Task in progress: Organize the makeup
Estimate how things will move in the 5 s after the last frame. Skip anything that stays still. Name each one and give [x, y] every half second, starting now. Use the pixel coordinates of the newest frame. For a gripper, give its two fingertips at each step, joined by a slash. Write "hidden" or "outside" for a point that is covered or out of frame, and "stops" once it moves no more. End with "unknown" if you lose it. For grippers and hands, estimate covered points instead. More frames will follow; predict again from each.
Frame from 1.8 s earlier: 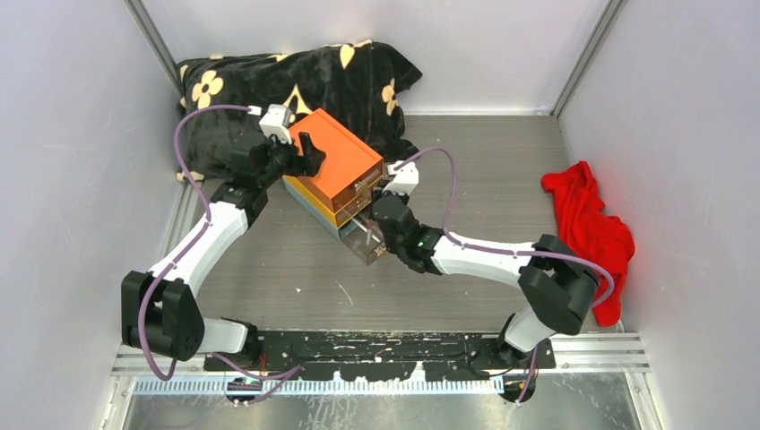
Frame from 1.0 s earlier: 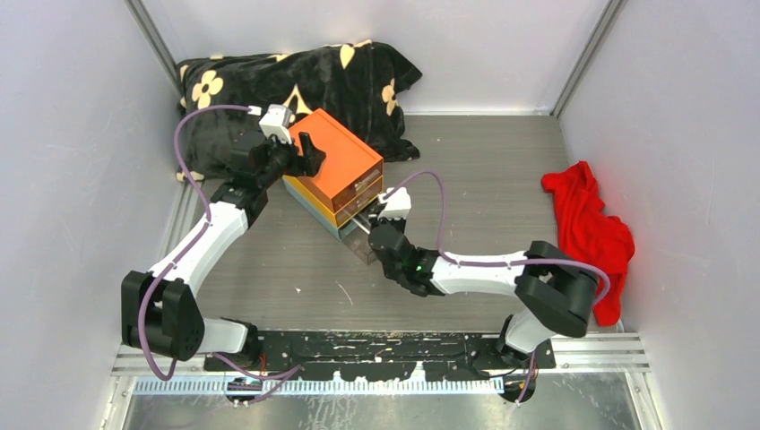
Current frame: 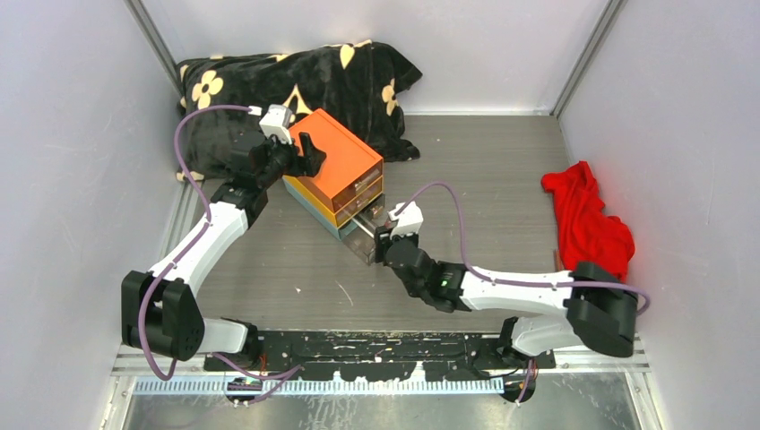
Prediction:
red lip gloss with silver cap: [381, 235] [380, 237] [380, 238] [379, 239] [379, 240] [377, 238] [377, 238] [371, 235] [365, 233] stops
robot's right gripper: [376, 235]/[393, 231] [383, 223]/[414, 213] [391, 231]/[414, 225] [378, 231]/[395, 226] [381, 228]/[392, 226] [378, 222]/[388, 220] [375, 223]/[385, 221] [367, 219]/[374, 218] [369, 214]/[376, 213] [363, 227]/[370, 225] [360, 234]/[370, 232]

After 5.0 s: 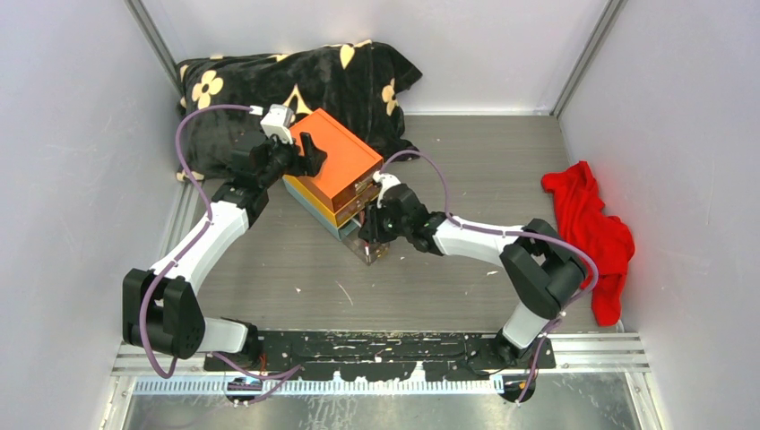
robot's right gripper: [359, 235]/[369, 232] [362, 232]/[372, 229] [360, 232]/[370, 229] [363, 230]/[367, 230] [371, 226]/[375, 225] [372, 226]/[376, 225] [367, 227]/[371, 225] [361, 238]/[367, 235] [361, 235]/[376, 228] [395, 203]/[426, 194] [481, 211]/[519, 215]

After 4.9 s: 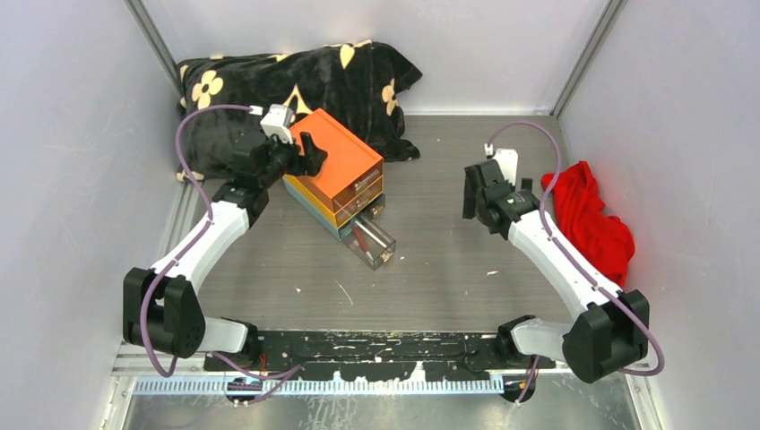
dark red lip gloss with black cap: hidden [558, 267] [558, 267] [558, 267] hidden hidden [517, 245] [453, 219] [400, 217] [375, 231] [369, 240]
robot's right gripper: [478, 210]/[516, 213] [525, 228]/[559, 242] [546, 255]/[572, 280] [547, 259]/[572, 282] [548, 257]/[566, 274] [556, 258]/[561, 263] [542, 252]/[546, 255] [452, 188]/[457, 188] [386, 209]/[391, 208] [360, 222]/[364, 220] [358, 223]/[364, 221]

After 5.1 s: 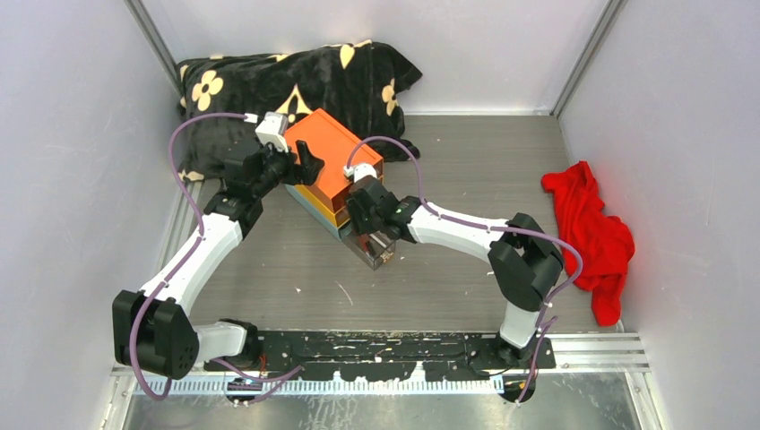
clear plastic drawer: [368, 242] [368, 242] [368, 242] [366, 242] [359, 236] [345, 225] [339, 221] [337, 220] stops
red lip gloss with silver cap: [362, 241] [362, 241] [362, 241] [361, 240] [354, 235] [344, 227] hidden hidden hidden hidden hidden
slim white makeup stick: [374, 235] [374, 235] [374, 235] [371, 234] [364, 229] [354, 221] hidden hidden hidden hidden hidden
dark red lip gloss with black cap: [369, 241] [370, 241] [370, 241] [368, 240] [360, 234] [349, 226] hidden hidden hidden hidden hidden
robot's right gripper: [356, 224]/[369, 219] [369, 221]/[384, 214] [410, 260]/[410, 260] [398, 256]/[398, 256] [382, 246]/[382, 246] [366, 233]/[366, 233] [360, 229]/[360, 229] [372, 234]/[373, 234] [356, 239]/[356, 239] [344, 232]/[344, 231] [354, 231]/[381, 216]

